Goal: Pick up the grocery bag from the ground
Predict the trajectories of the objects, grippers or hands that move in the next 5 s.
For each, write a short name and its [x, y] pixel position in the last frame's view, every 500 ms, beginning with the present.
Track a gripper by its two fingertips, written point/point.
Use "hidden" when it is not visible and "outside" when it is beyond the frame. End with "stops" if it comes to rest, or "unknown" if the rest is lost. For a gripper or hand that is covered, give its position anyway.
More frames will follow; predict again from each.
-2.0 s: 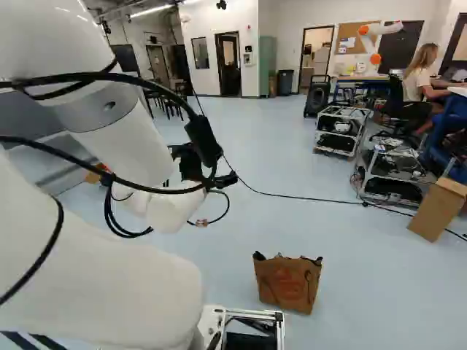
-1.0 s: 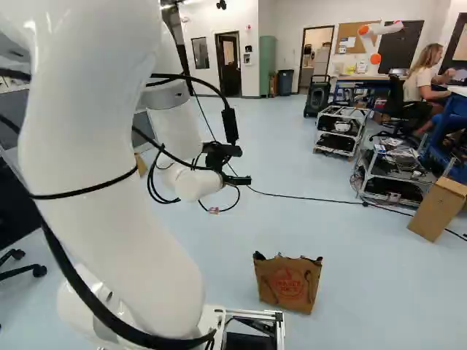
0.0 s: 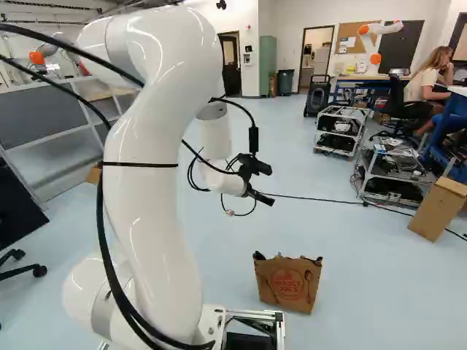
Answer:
robot's right gripper: [252, 190]/[274, 202] [264, 200]/[282, 217] [273, 211]/[287, 231] [281, 222]/[290, 245] [288, 231]/[295, 256] [288, 236]/[294, 261] [287, 241]/[293, 265] [287, 245]/[292, 270] [286, 249]/[292, 274] [286, 254]/[291, 276] [288, 265]/[289, 268]

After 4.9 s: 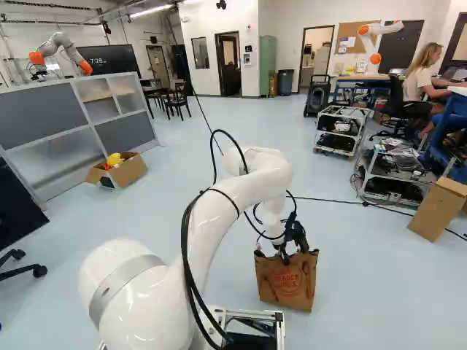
brown paper grocery bag: [286, 280] [287, 273] [285, 271] [283, 271] [280, 271] [276, 271] [268, 274] [261, 278] [250, 281] [240, 281] [239, 275]
robot's right gripper: [288, 262]/[290, 270] [289, 263]/[289, 264] [289, 262]/[289, 263] [287, 261]/[288, 262] [284, 260]/[284, 261] [280, 260]/[280, 261] [275, 263]/[275, 264] [266, 266]/[266, 267] [256, 269]/[256, 270] [245, 268]/[246, 269] [245, 265]/[246, 266]

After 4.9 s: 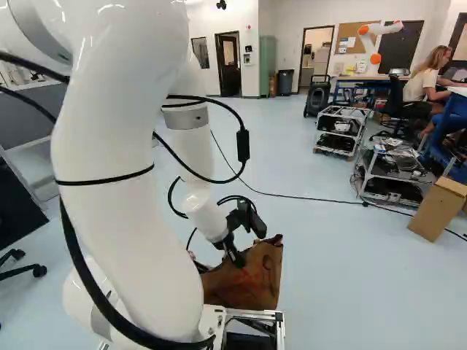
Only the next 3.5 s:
brown paper grocery bag: [238, 278] [242, 265] [245, 252] [243, 225] [235, 200] [226, 184] [220, 179] [218, 177]
robot's right gripper: [245, 266]/[246, 267] [247, 257]/[248, 258] [248, 239]/[249, 240] [244, 213]/[244, 214] [233, 191]/[235, 191] [224, 178]/[225, 178] [219, 172]/[220, 172] [218, 172]/[219, 172]

